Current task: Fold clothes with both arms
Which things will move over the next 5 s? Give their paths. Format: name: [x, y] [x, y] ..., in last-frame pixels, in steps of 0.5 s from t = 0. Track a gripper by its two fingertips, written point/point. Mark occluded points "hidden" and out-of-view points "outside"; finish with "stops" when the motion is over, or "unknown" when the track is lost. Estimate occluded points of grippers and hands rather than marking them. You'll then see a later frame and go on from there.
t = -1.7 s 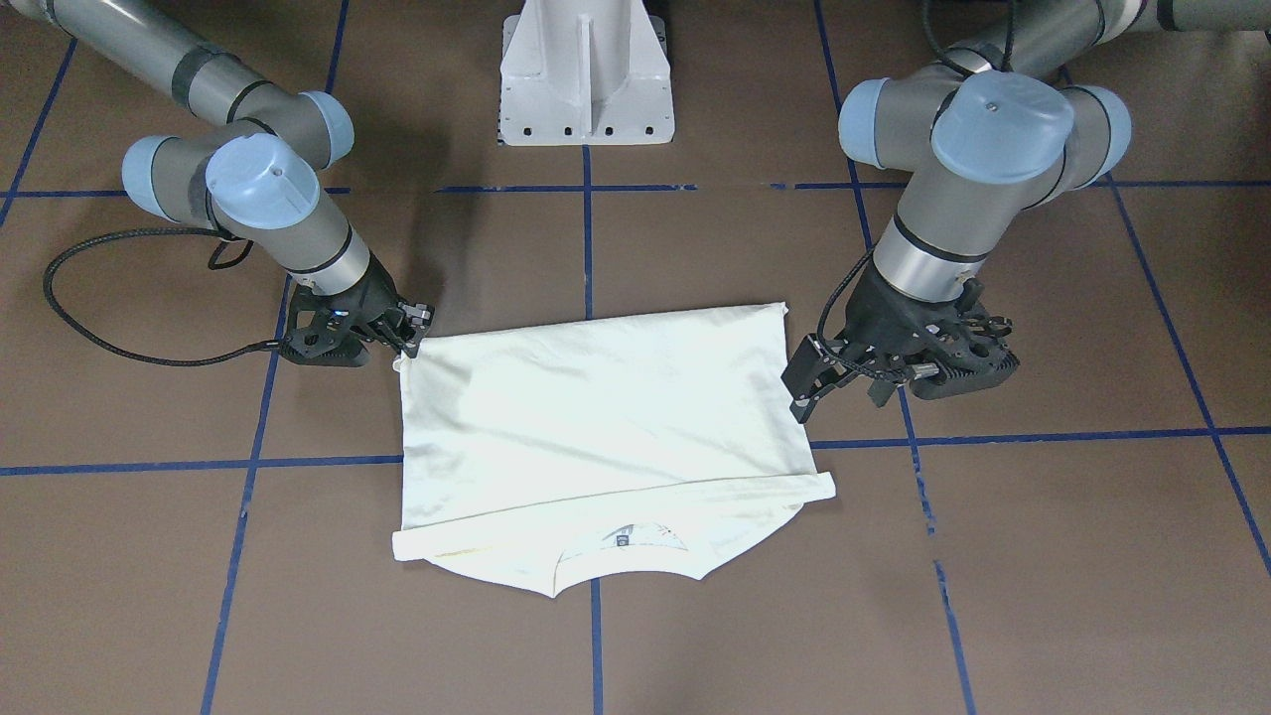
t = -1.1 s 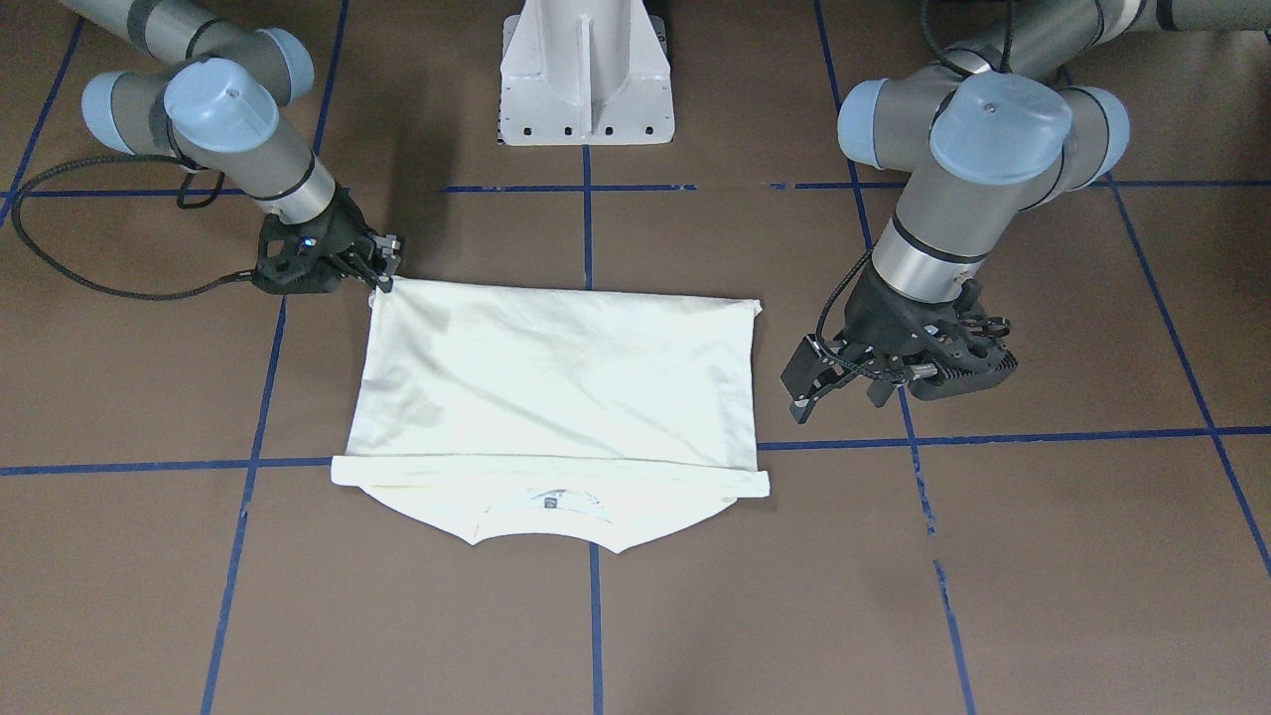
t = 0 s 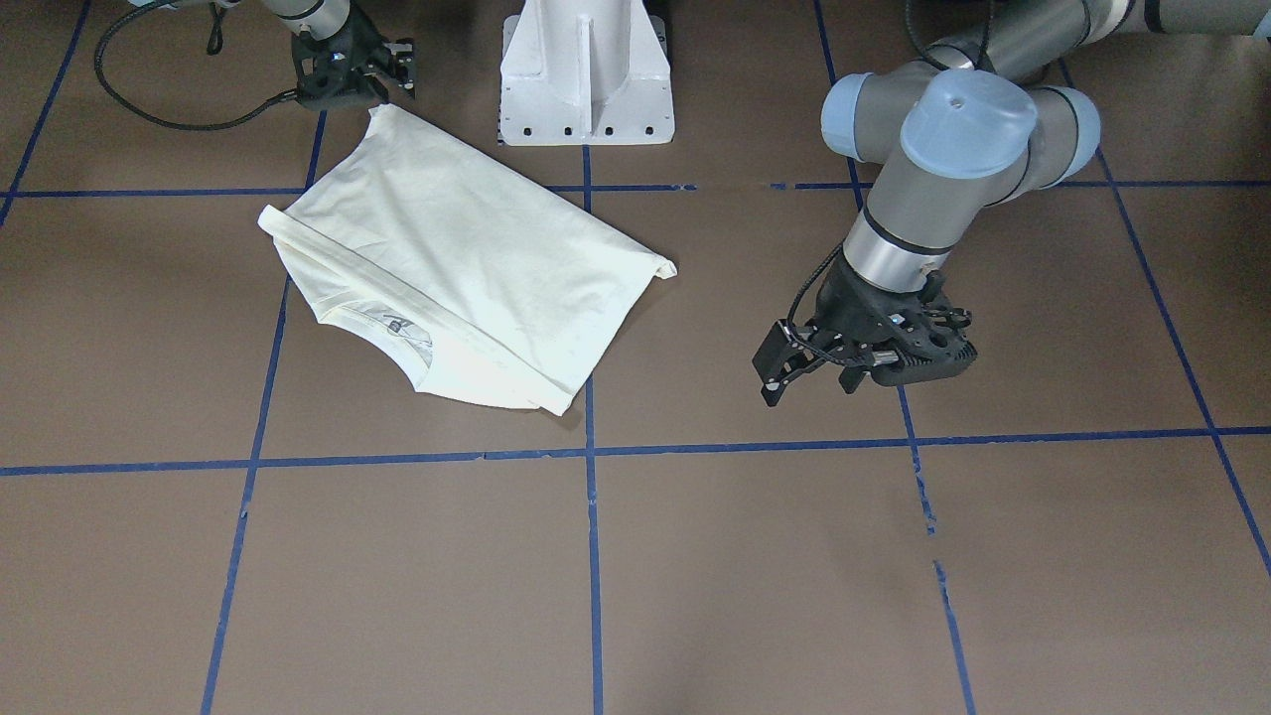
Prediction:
white T-shirt: [461, 266] [461, 266] [461, 266] [461, 266] [485, 290] [515, 319] [544, 347] [555, 377] [566, 408] stops
robot's left gripper: [849, 396]/[777, 407] [738, 325]/[675, 338] [666, 254]/[614, 268] [673, 250]/[625, 264] [655, 257]/[640, 262] [666, 287]/[664, 288] [699, 402]/[697, 403] [700, 514]/[698, 515] [689, 556]/[686, 557] [723, 553]/[678, 567] [779, 465]/[705, 480]
robot's right gripper: [416, 100]/[394, 104] [431, 155]/[371, 165] [434, 182]/[372, 195] [437, 183]/[374, 197] [437, 184]/[375, 197] [444, 189]/[381, 202] [442, 193]/[380, 206] [441, 196]/[378, 208] [441, 207]/[378, 217] [451, 241]/[387, 249] [486, 271]/[417, 277]

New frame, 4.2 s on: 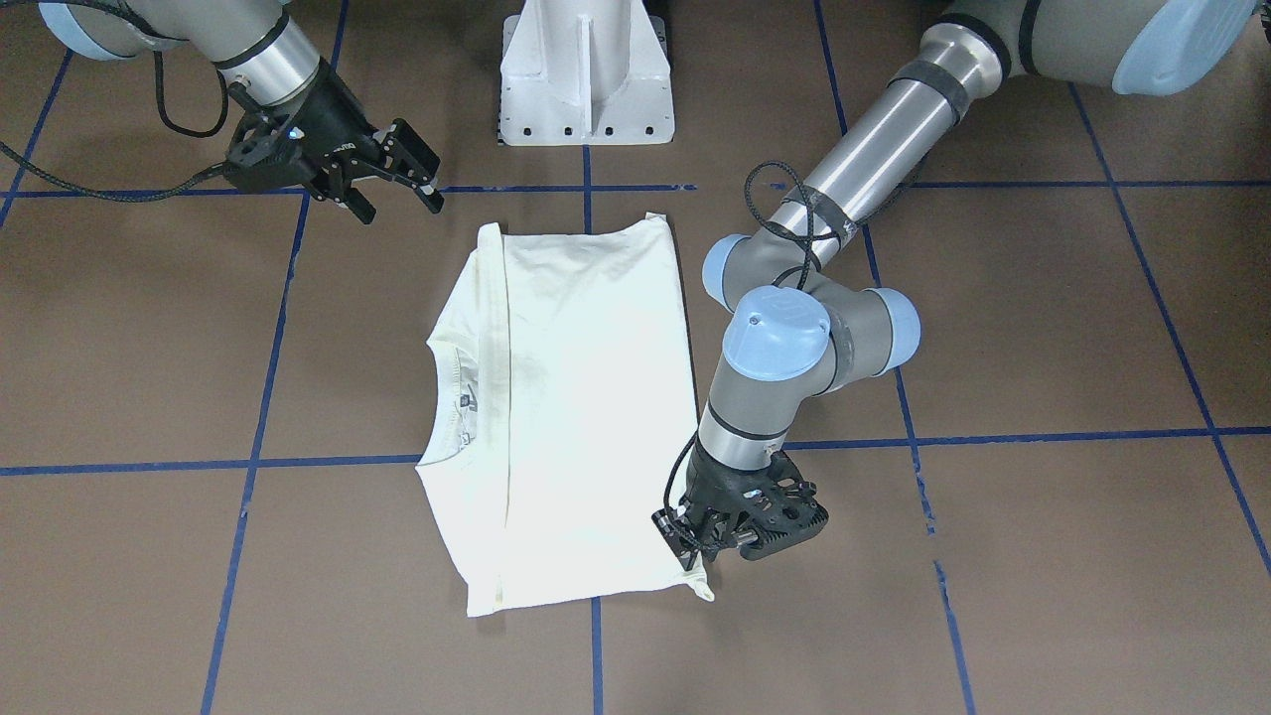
robot's left gripper: [693, 560]/[689, 561] [743, 530]/[680, 549] [789, 439]/[713, 452] [802, 409]/[725, 419] [800, 407]/[723, 416] [797, 407]/[721, 416] [795, 407]/[719, 416] [791, 407]/[715, 415] [783, 403]/[708, 411] [779, 401]/[703, 408] [751, 377]/[680, 386]
robot's right gripper: [442, 212]/[379, 223] [458, 254]/[393, 261] [503, 275]/[432, 280] [526, 276]/[458, 278] [516, 270]/[450, 269] [512, 269]/[448, 268] [506, 272]/[441, 270] [496, 277]/[430, 275] [466, 275]/[398, 273] [427, 274]/[355, 272] [461, 252]/[385, 257]

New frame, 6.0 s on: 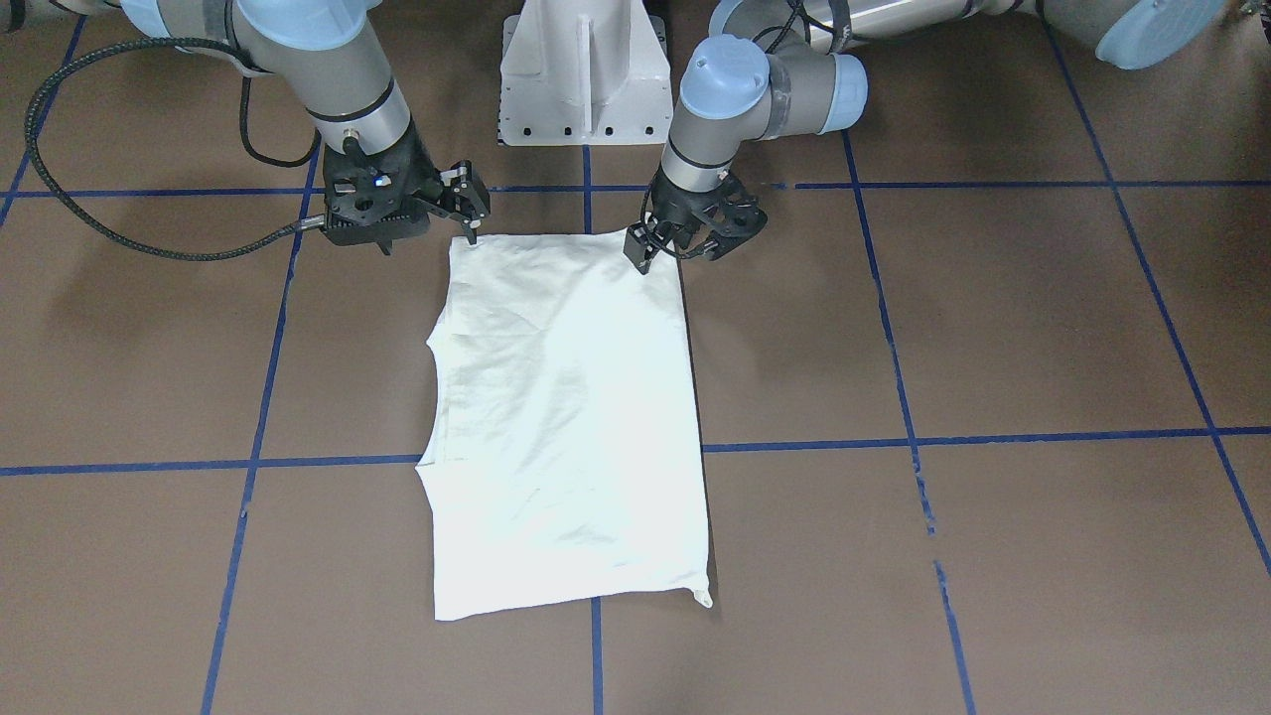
robot's left gripper: [679, 252]/[640, 273] [680, 239]/[644, 262] [674, 230]/[641, 252] [668, 222]/[637, 243] [669, 224]/[642, 242] [668, 225]/[643, 242] [655, 231]/[653, 232] [652, 205]/[651, 206] [649, 199]/[647, 200] stops
robot's right gripper: [474, 241]/[396, 251] [474, 240]/[396, 251] [473, 241]/[395, 251] [471, 241]/[393, 252] [470, 242]/[392, 252] [466, 243]/[389, 253] [466, 243]/[388, 253] [489, 238]/[417, 236] [523, 237]/[464, 219] [519, 244]/[465, 222] [512, 254]/[458, 230]

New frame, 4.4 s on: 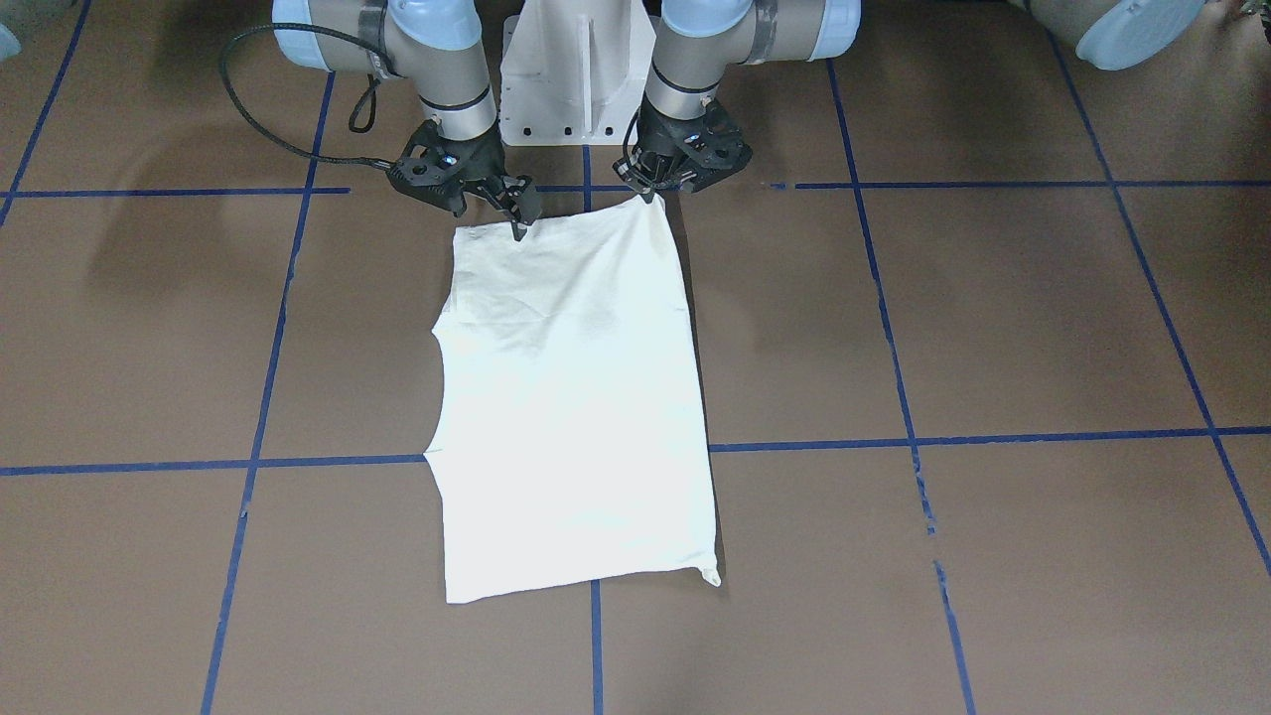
white T-shirt: [574, 403] [574, 402] [574, 402] [574, 401] [573, 399] [572, 397] [570, 376] [568, 351] [572, 367] [576, 391] [578, 416]
robot's left gripper: [648, 199]/[646, 199] [643, 196]/[642, 196] [642, 195]/[640, 195] [642, 194]/[640, 195] [641, 194]/[639, 195] [639, 194]/[637, 195] [637, 181]/[635, 182] [634, 150]/[632, 151] [633, 162]/[631, 163] [649, 226]/[647, 226] [653, 336]/[651, 337]
robot's right gripper: [520, 243]/[466, 221] [513, 253]/[459, 230] [509, 258]/[456, 234] [507, 260]/[458, 238] [492, 259]/[478, 252] [497, 256]/[494, 255] [509, 226]/[506, 225] [493, 200]/[490, 199] [501, 230]/[499, 230] [493, 326]/[490, 325] [498, 417]/[495, 416]

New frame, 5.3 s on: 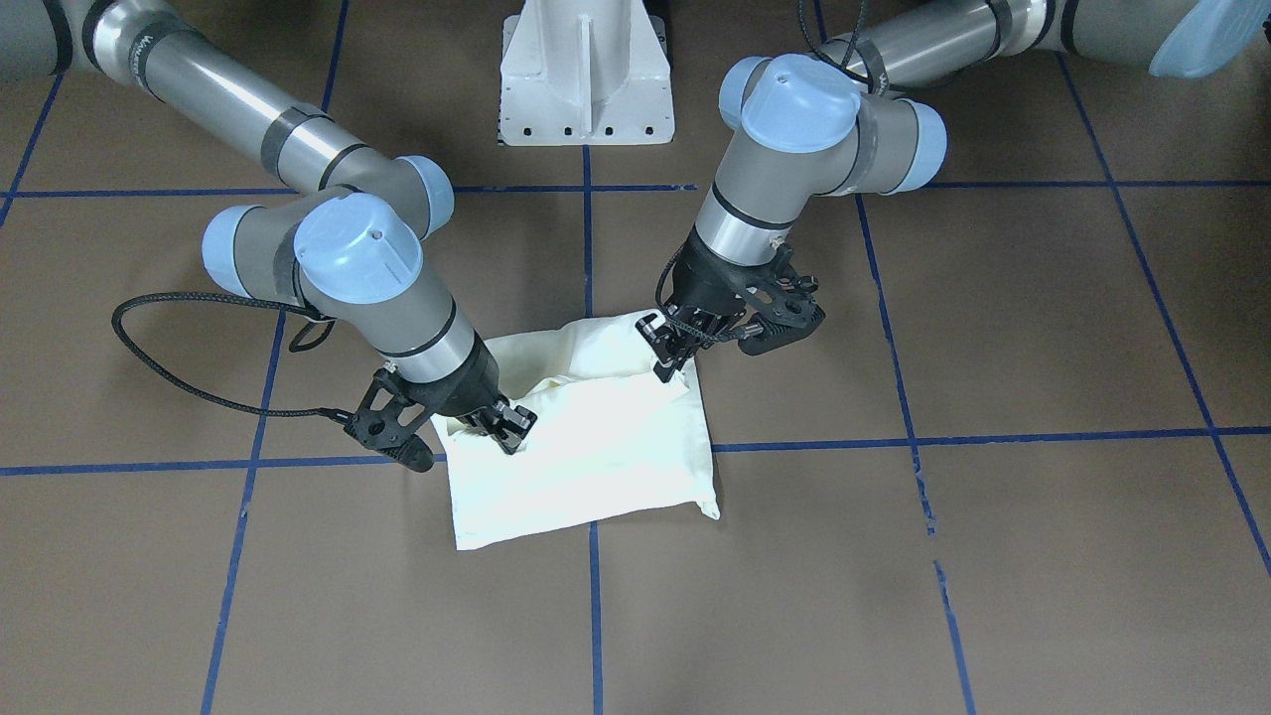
robot's left gripper: [660, 371]/[658, 372] [668, 416]/[666, 416] [679, 461]/[676, 463] [774, 509]/[717, 533] [797, 487]/[732, 508] [760, 433]/[695, 434] [692, 393]/[634, 381] [672, 382]/[616, 367] [654, 336]/[601, 314] [641, 273]/[593, 243] [690, 284]/[640, 254]
robot's right gripper: [515, 448]/[511, 447] [517, 477]/[514, 476] [506, 498]/[488, 490] [486, 525]/[422, 498] [546, 463]/[475, 443] [553, 453]/[481, 436] [530, 467]/[456, 451] [521, 474]/[446, 458] [515, 478]/[439, 463] stops

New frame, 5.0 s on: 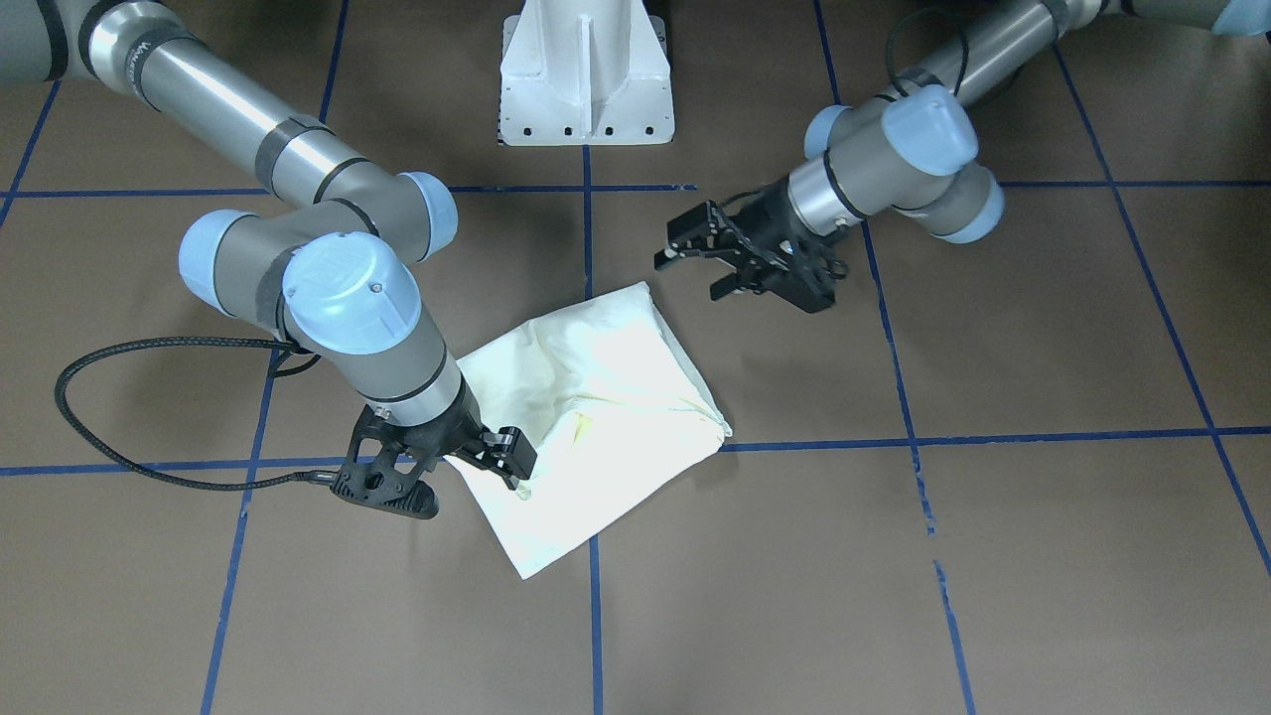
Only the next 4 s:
robot's left gripper: [692, 285]/[642, 256] [758, 332]/[703, 306] [773, 341]/[717, 316] [774, 342]/[718, 316] [774, 342]/[718, 317] [775, 343]/[719, 318] [775, 343]/[719, 318] [775, 342]/[719, 317] [830, 366]/[773, 340]
robot's right gripper: [516, 484]/[440, 468] [546, 470]/[476, 447] [574, 476]/[514, 454] [558, 477]/[524, 465] [542, 488]/[513, 478] [524, 491]/[523, 491] [498, 516]/[498, 516] [483, 525]/[479, 522] [469, 551]/[412, 518]

